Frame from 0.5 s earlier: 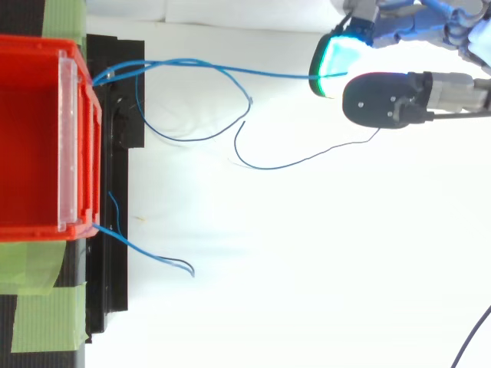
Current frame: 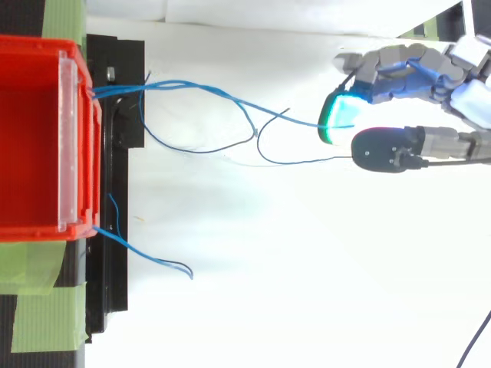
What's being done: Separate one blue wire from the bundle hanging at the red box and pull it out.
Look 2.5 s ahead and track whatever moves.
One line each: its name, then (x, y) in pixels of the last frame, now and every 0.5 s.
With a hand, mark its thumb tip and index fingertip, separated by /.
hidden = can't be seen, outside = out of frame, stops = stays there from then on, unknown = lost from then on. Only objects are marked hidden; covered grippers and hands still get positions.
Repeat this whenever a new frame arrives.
blue wire: (222, 95) (241, 119) (251, 134) stops
robot hand: (358, 146)/(343, 126) (371, 171)/(354, 152) (377, 194)/(358, 174) (377, 198)/(356, 178) stops

